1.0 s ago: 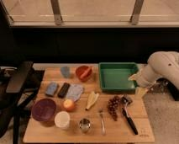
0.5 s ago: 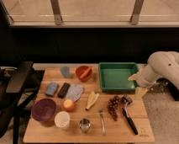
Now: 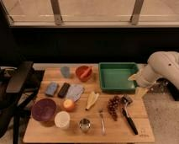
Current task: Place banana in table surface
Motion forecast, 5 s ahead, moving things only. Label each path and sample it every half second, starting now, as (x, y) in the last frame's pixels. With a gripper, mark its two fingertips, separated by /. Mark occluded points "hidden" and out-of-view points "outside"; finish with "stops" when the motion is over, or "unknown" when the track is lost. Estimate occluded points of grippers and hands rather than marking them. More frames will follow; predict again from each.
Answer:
robot's right gripper: (134, 99)/(128, 81) (134, 99)/(128, 81) (134, 99)/(128, 81) (130, 99)/(120, 82) (111, 97)/(99, 83) (102, 96)/(89, 83) (101, 97)/(88, 85) (97, 102)/(82, 92) (94, 104)/(81, 94) (95, 106)/(83, 94) (93, 106)/(84, 97)

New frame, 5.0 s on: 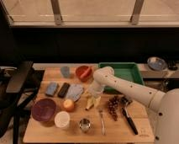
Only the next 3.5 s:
yellow banana peel: (92, 100) (90, 98) (90, 94) (91, 93) (91, 93) (90, 94) (89, 97) (89, 99)
robot's right gripper: (93, 106)/(84, 97) (89, 102)/(87, 100) (89, 99)/(88, 98) (91, 92)/(90, 91) (91, 92)/(90, 91) (89, 98)/(88, 96) (91, 106)/(83, 96) (91, 107)/(82, 97)

